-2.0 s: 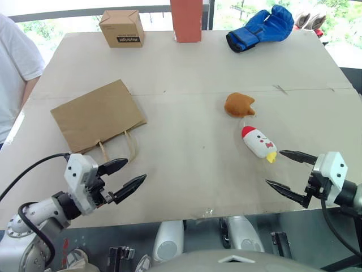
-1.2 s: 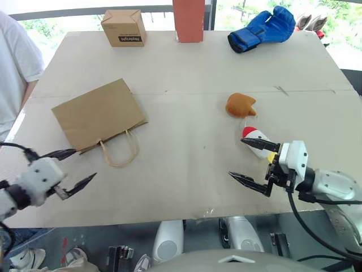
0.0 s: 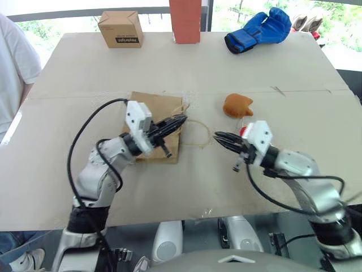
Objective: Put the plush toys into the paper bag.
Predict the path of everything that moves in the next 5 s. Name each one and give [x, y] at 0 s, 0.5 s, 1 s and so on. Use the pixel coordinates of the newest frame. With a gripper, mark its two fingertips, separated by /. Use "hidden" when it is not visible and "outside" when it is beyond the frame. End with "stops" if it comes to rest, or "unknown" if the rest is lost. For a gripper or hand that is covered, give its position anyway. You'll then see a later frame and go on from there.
brown paper bag: [153, 128] [169, 131] [157, 116] [152, 113] [153, 114] [159, 116] [164, 117] [162, 131] [162, 139] [163, 139] [171, 133]
white plush toy with red tip: [259, 143] [255, 143] [255, 143] [255, 143] [254, 142] [252, 134] [222, 119] [172, 128] hidden hidden hidden
orange-brown plush toy: [239, 105] [235, 105] [235, 105] [235, 105] [235, 105] [235, 105] [235, 105] [235, 105] [235, 105] [234, 106] [201, 107]
left gripper: [186, 116]/[187, 117] [200, 106]/[201, 108] [158, 58]/[159, 60] [151, 78]/[153, 79] [164, 80]/[165, 82] [173, 81]/[175, 83] [176, 82]/[178, 83] [186, 93]/[188, 95] [174, 97]/[176, 99] [174, 93]/[176, 95] [186, 84]/[188, 87]
right gripper: [214, 133]/[213, 137] [182, 139]/[181, 142] [167, 132]/[158, 142] [169, 113]/[162, 133] [243, 131]/[229, 148] [257, 134]/[249, 141] [227, 116]/[221, 128] [171, 118]/[168, 126] [205, 104]/[199, 131] [232, 99]/[224, 111] [200, 99]/[196, 108]

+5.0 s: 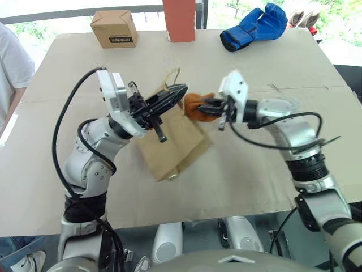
brown paper bag: [171, 133] [171, 129] [170, 125] [168, 121] [167, 116] [161, 110] [154, 114] [149, 119] [163, 111] [172, 108] [165, 103]
white plush toy with red tip: hidden hidden [178, 139] [169, 131] [165, 123] [159, 121] hidden hidden [165, 114] [172, 117] [163, 113]
orange-brown plush toy: [201, 107] [198, 116] [195, 126] [198, 126] [183, 121] [181, 118] [175, 103] hidden [187, 111] [191, 113] [183, 106]
left gripper: [186, 84]/[188, 87] [181, 84]/[183, 86] [176, 83]/[178, 85] [170, 72]/[172, 74] [171, 69]/[173, 70] [147, 51]/[149, 53] [143, 46]/[145, 48] [139, 44]/[142, 47] [157, 47]/[158, 49] [157, 68]/[158, 70] [138, 65]/[140, 66]
right gripper: [200, 99]/[196, 108] [195, 105]/[190, 122] [190, 110]/[183, 135] [196, 112]/[185, 135] [179, 109]/[171, 133] [226, 110]/[210, 131] [215, 123]/[201, 130] [194, 127]/[184, 137] [165, 144]/[154, 164] [189, 152]/[179, 173] [200, 127]/[196, 128]

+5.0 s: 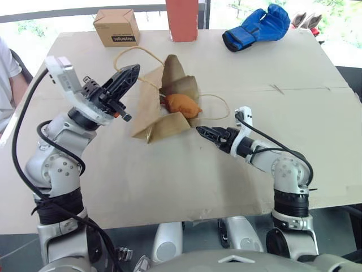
brown paper bag: [165, 103] [154, 99] [149, 99] [137, 99] [150, 99] [158, 98] [171, 90] [191, 91] [194, 92] [189, 90] [193, 88]
white plush toy with red tip: [163, 113] hidden [153, 109] hidden [149, 110] [155, 109] [181, 94] [200, 98] [204, 98] hidden hidden
orange-brown plush toy: [183, 106] [171, 98] [165, 97] [155, 94] [165, 100] [170, 100] [174, 82] [197, 85] [197, 85] [193, 83] [191, 82]
left gripper: [138, 65]/[140, 66] [130, 66]/[132, 67] [116, 74]/[119, 76] [115, 79]/[118, 81] [116, 79]/[119, 82] [113, 67]/[115, 70] [113, 42]/[115, 45] [137, 66]/[142, 69] [136, 84]/[152, 92] [169, 104]/[189, 112] [174, 100]/[188, 104]
right gripper: [200, 127]/[196, 128] [192, 100]/[190, 102] [192, 104]/[191, 105] [185, 86]/[183, 87] [187, 93]/[186, 95] [195, 66]/[193, 68] [188, 16]/[185, 19] [205, 65]/[199, 70] [235, 74]/[219, 89] [202, 101]/[200, 104] [204, 103]/[198, 112]

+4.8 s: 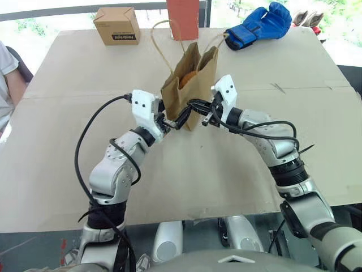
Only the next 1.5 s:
brown paper bag: [189, 88] [197, 89] [198, 109] [199, 115]
left gripper: [171, 100]/[191, 107] [178, 99]/[184, 101] [168, 111]/[172, 116] [140, 130]/[152, 141]
right gripper: [189, 100]/[187, 103] [226, 107]/[214, 127] [256, 117]/[242, 147] [277, 124]/[263, 153]

